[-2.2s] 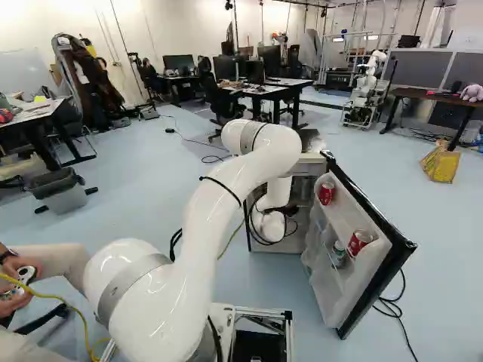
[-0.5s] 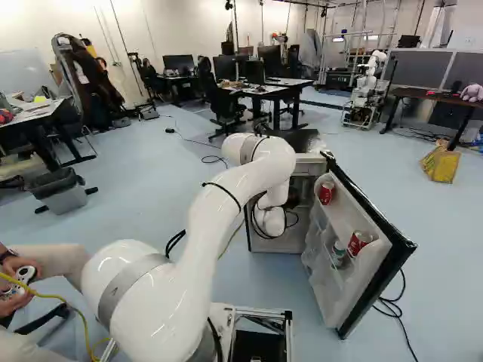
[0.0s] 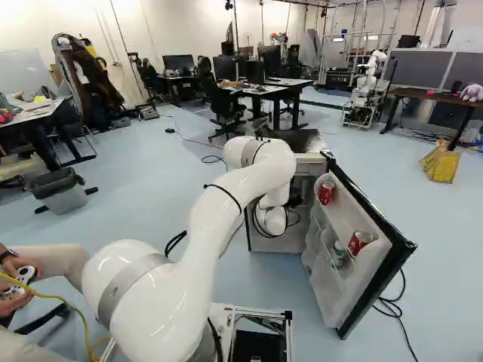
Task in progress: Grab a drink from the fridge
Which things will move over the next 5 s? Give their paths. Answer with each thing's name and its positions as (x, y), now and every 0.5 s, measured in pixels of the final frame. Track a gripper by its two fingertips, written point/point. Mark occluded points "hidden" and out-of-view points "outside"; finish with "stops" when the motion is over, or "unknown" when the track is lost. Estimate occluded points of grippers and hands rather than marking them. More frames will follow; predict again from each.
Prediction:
robot's right gripper: (276, 192)/(298, 195) (277, 192)/(298, 194) (280, 191)/(295, 193) (280, 191)/(295, 193) (280, 189)/(295, 191) (284, 189)/(291, 190) (284, 188)/(291, 188) (284, 188)/(291, 189) (283, 193)/(291, 194) stops

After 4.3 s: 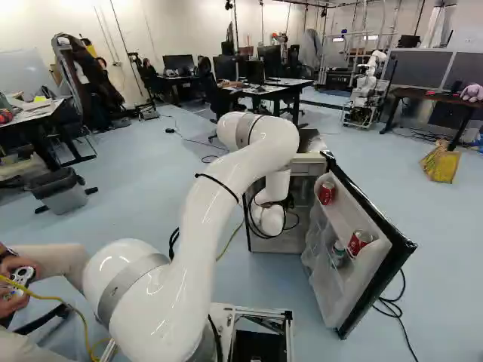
red soda can: hidden hidden hidden (277, 200) (274, 197) (271, 195) (270, 191) (269, 186) (269, 182) (270, 179) (270, 170)
robot's right gripper: (283, 193)/(291, 195) (281, 194)/(290, 196) (277, 195)/(286, 197) (272, 196)/(282, 198) (267, 196)/(276, 198) (266, 190)/(276, 193) (266, 185)/(276, 187) (265, 181)/(276, 182) (265, 178)/(276, 179) (268, 175)/(278, 177) (268, 166)/(279, 167)

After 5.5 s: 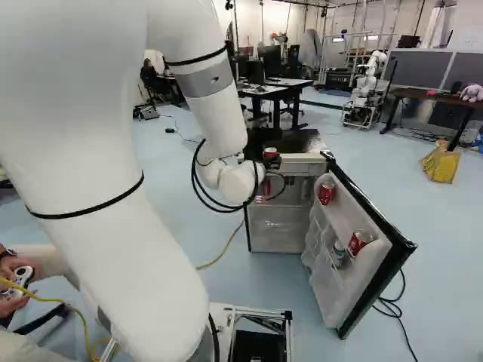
red soda can: (270, 159) (271, 146) (272, 141) (272, 140) (272, 140) (272, 140) (272, 140) (272, 140) (272, 140) (272, 140) hidden
robot's right gripper: (268, 155)/(279, 155) (268, 142)/(279, 142) (269, 137)/(279, 137) (269, 136)/(278, 136) (270, 136)/(279, 136) (270, 135)/(279, 134) (268, 135)/(280, 134) (260, 136)/(287, 135) (254, 140)/(282, 139) (252, 144)/(281, 144) (259, 146)/(290, 147)

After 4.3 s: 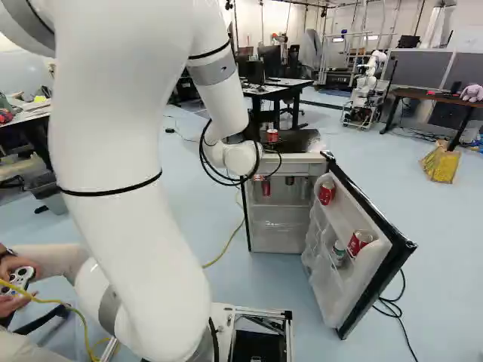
robot's right gripper: (252, 142)/(281, 142) (255, 146)/(285, 147) (267, 148)/(299, 150) (282, 155)/(315, 160) (293, 164)/(328, 173) (302, 174)/(336, 187) (306, 179)/(341, 196) (306, 180)/(340, 200) (306, 182)/(338, 203) (310, 182)/(342, 203) (314, 181)/(346, 202)

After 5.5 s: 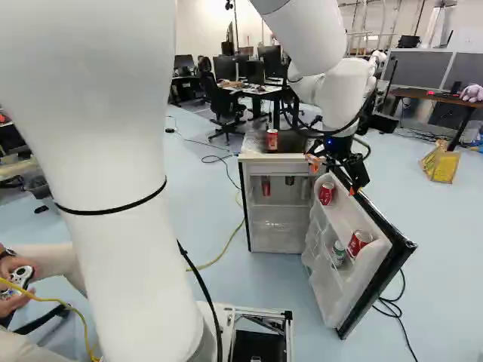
robot's right gripper: (320, 173)/(354, 195) (325, 173)/(360, 194) (335, 173)/(370, 196) (347, 174)/(383, 198) (358, 175)/(394, 201) (367, 176)/(402, 204) (374, 176)/(407, 207) (379, 179)/(412, 210) (375, 187)/(407, 219) (372, 195)/(401, 227) (371, 197)/(400, 229)

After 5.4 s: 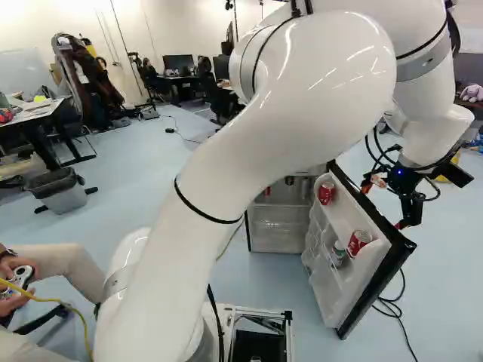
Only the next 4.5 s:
black mini fridge door: (355, 244) (341, 244) (328, 244) (315, 241) (303, 238) (296, 235) (292, 233) (291, 230) (289, 228) (288, 224)
robot's right gripper: (366, 198)/(395, 230) (358, 198)/(386, 230) (349, 198)/(376, 229) (340, 198)/(367, 229) (330, 200)/(355, 230) (318, 201)/(344, 232) (307, 202)/(332, 232) (296, 203)/(321, 232) (284, 203)/(309, 230) (272, 202)/(297, 228)

